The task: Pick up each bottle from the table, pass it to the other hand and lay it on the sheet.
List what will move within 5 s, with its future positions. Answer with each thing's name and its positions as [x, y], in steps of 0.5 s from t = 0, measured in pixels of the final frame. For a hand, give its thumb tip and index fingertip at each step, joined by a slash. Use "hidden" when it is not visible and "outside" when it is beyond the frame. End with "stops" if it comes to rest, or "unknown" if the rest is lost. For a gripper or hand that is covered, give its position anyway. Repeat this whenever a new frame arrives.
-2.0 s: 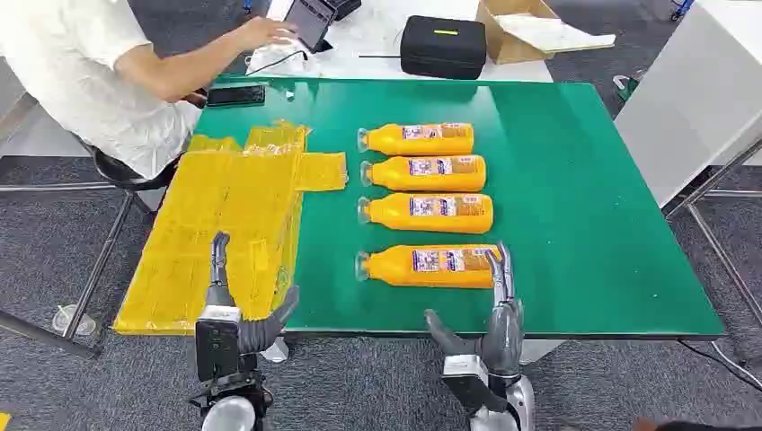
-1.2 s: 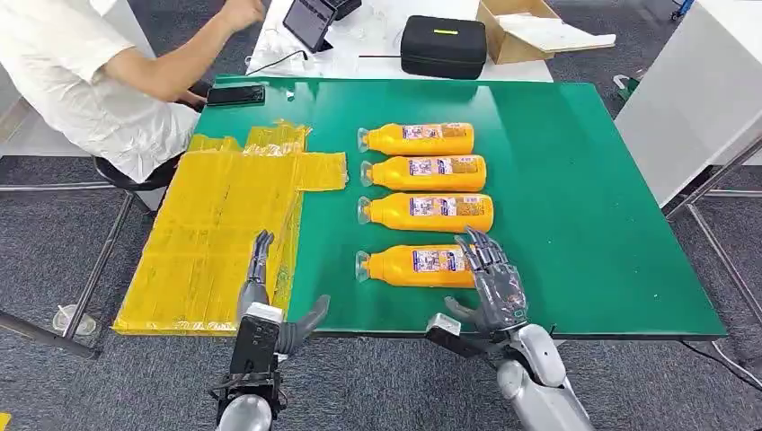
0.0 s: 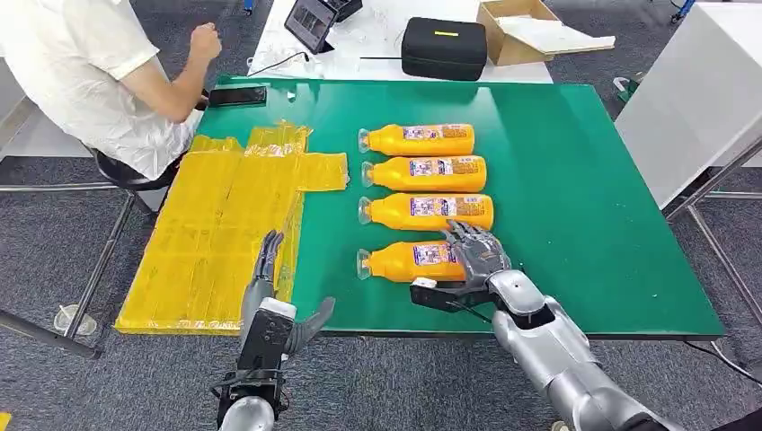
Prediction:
orange detergent bottle: [433, 262] [432, 258] [399, 263] [360, 268] [324, 275] [304, 275] [290, 265] [220, 262] [236, 261] [254, 257] [262, 259]
left robot hand: [331, 299]/[280, 233] [330, 298]/[277, 232] [343, 307]/[302, 256] [334, 296]/[293, 242] [340, 295]/[297, 243] [343, 292]/[308, 244] [329, 277]/[292, 240] [261, 261]/[198, 248] [252, 264]/[235, 235] [275, 263]/[265, 228] [285, 263]/[276, 224]
right robot hand: [433, 286]/[445, 230] [436, 277]/[444, 233] [426, 283]/[416, 244] [392, 297]/[382, 253] [364, 308]/[350, 260] [347, 311]/[329, 261] [321, 333]/[319, 258] [355, 325]/[375, 251] [442, 277]/[511, 226] [426, 282]/[493, 229] [418, 286]/[481, 232]
person's right hand: [214, 32]/[214, 25] [273, 116]/[280, 121] [283, 120]/[290, 127] [283, 119]/[291, 127] [283, 119]/[292, 126] [223, 51]/[223, 50] outside [205, 4]/[207, 0] [258, 108]/[265, 114] [263, 113]/[271, 119] [312, 149]/[319, 164]

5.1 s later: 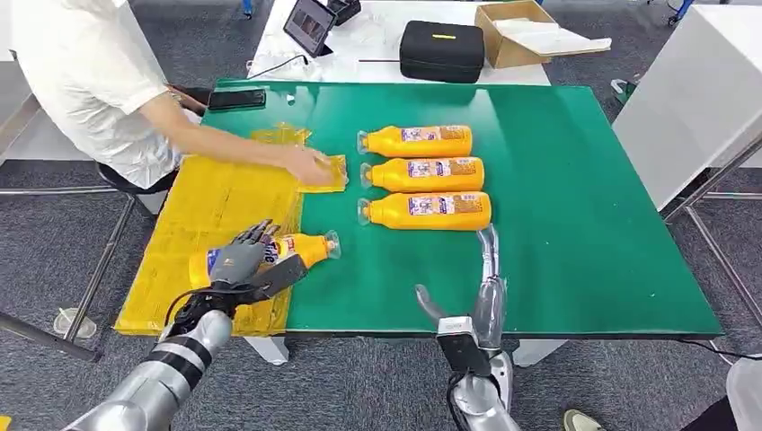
orange detergent bottle: [262, 260] [266, 262] [267, 262] [255, 258] [243, 228] [258, 132] stops
orange detergent bottle: [429, 210] [434, 228] [438, 245] [440, 243] [437, 240] [419, 241] [420, 236] [376, 243] [332, 250] [279, 249] [232, 239]
left robot hand: [286, 263]/[275, 224] [334, 301]/[324, 225] [355, 316]/[339, 232] [364, 319]/[347, 235] [372, 315]/[353, 231] [365, 306]/[331, 225] [319, 287]/[265, 236] [323, 278]/[284, 232] [327, 269]/[303, 229] [307, 257]/[276, 226] [262, 244]/[225, 218]
right robot hand: [418, 287]/[480, 232] [429, 279]/[451, 219] [447, 271]/[466, 214] [457, 266]/[478, 217] [461, 261]/[477, 220] [457, 267]/[461, 228] [445, 284]/[461, 236] [406, 295]/[420, 239] [366, 306]/[378, 242] [350, 311]/[370, 240] [411, 296]/[460, 218]
person's right hand: [327, 160]/[335, 179] [369, 207]/[365, 234] [381, 223]/[365, 260] [333, 227]/[319, 262] [268, 208]/[265, 235] [271, 110]/[281, 121] [262, 90]/[269, 96] stops

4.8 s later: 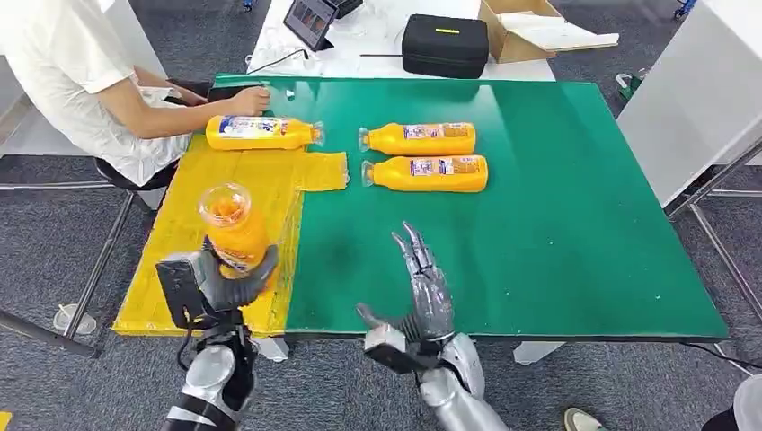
orange detergent bottle: [238, 240] [224, 237] [219, 245] [219, 250] [219, 251] [219, 251] [219, 251] [219, 251] [239, 187] [248, 161] [248, 161]
orange detergent bottle: [426, 174] [426, 174] [426, 174] [426, 174] [434, 218] [439, 256] [442, 235] [423, 229] [400, 235] [354, 249] [342, 253]
orange detergent bottle: [419, 139] [419, 139] [419, 139] [419, 139] [419, 139] [419, 139] [419, 139] [419, 139] [419, 139] [421, 143] [428, 166]
left robot hand: [273, 248]/[219, 226] [246, 239]/[233, 206] [251, 246]/[235, 212] [274, 249]/[260, 203] [313, 282]/[294, 209] [358, 314]/[341, 238] [368, 319]/[351, 240] [377, 312]/[356, 232] [373, 303]/[342, 240] [373, 291]/[336, 239] [367, 288]/[329, 240]
right robot hand: [360, 307]/[394, 235] [489, 279]/[560, 193] [494, 283]/[544, 201] [458, 293]/[503, 210] [429, 292]/[460, 222] [455, 273]/[481, 214] [458, 261]/[475, 213] [450, 260]/[454, 219] [419, 282]/[430, 233] [375, 305]/[385, 246] [363, 317]/[372, 253]
person's right hand: [263, 89]/[270, 96] [262, 89]/[269, 96] [249, 63]/[252, 73] [337, 135]/[338, 153] [378, 201]/[370, 228] [382, 230]/[358, 267] [355, 185]/[351, 221] [255, 227]/[261, 249] [301, 161]/[300, 186] [364, 143]/[360, 158] [385, 153]/[381, 170]
second person's hand: outside [682, 174]/[668, 196] [716, 170]/[702, 195] outside outside outside outside outside outside outside outside

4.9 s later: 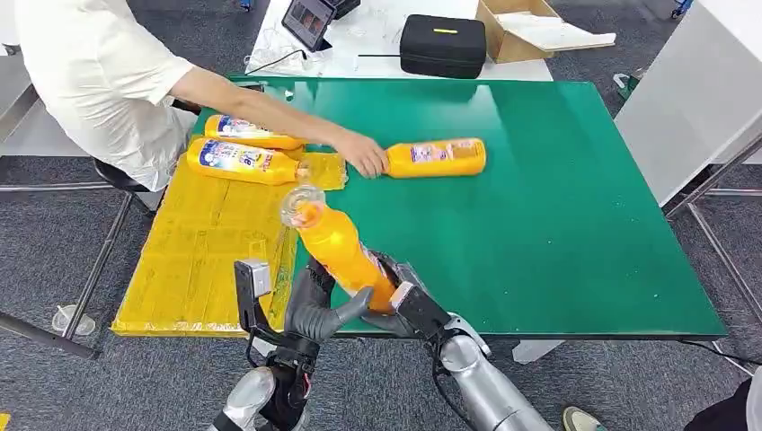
orange detergent bottle: [343, 252] [336, 257] [329, 261] [287, 262] [221, 261] [197, 259] [202, 254] stops
orange detergent bottle: [429, 158] [428, 195] [427, 232] [426, 246] [426, 246] [426, 246] [426, 246] [426, 246] [426, 246] [425, 244] [422, 242]
left robot hand: [369, 289]/[331, 240] [361, 282]/[320, 240] [352, 275]/[309, 240] [312, 269]/[277, 236] [252, 264]/[230, 229] [237, 258]/[219, 218] [266, 253]/[248, 203] [295, 258]/[283, 196] [328, 295]/[315, 221] [345, 303]/[329, 226] [357, 302]/[339, 224]
right robot hand: [364, 315]/[374, 252] [355, 325]/[366, 255] [346, 335]/[359, 258] [391, 324]/[413, 253] [471, 299]/[508, 241] [487, 287]/[525, 235] [454, 287]/[495, 234] [421, 289]/[467, 231] [438, 278]/[470, 218] [445, 270]/[467, 218] [446, 264]/[461, 220]
person's right hand: [386, 157]/[381, 174] [383, 138]/[382, 154] [380, 119]/[382, 134] [362, 108]/[365, 121] [334, 100]/[337, 112] [324, 98]/[328, 109] stops

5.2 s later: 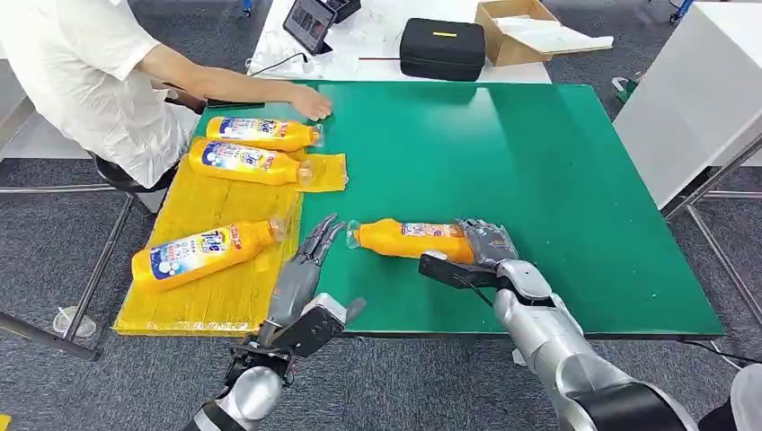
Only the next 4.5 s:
orange detergent bottle: [205, 254] [200, 257] [199, 255] [212, 232] [224, 210] [235, 192] stops
orange detergent bottle: [421, 240] [411, 237] [395, 235] [358, 241] [321, 247] [274, 248] [210, 236] [232, 252] [234, 256] [243, 243]
left robot hand: [362, 301]/[343, 223] [349, 298]/[318, 233] [338, 294]/[300, 240] [336, 285]/[304, 235] [334, 276]/[308, 231] [316, 263]/[288, 227] [250, 244]/[204, 227] [242, 262]/[229, 228] [251, 264]/[238, 231] [268, 255]/[262, 220]
right robot hand: [446, 262]/[458, 221] [433, 274]/[448, 229] [416, 286]/[433, 236] [386, 298]/[399, 241] [355, 310]/[365, 247] [336, 323]/[347, 256] [371, 331]/[390, 271] [416, 311]/[421, 265] stops
person's right hand: [326, 102]/[330, 114] [273, 170]/[272, 194] [235, 215]/[231, 247] [253, 170]/[253, 194] [272, 125]/[275, 141] [287, 89]/[293, 98] stops

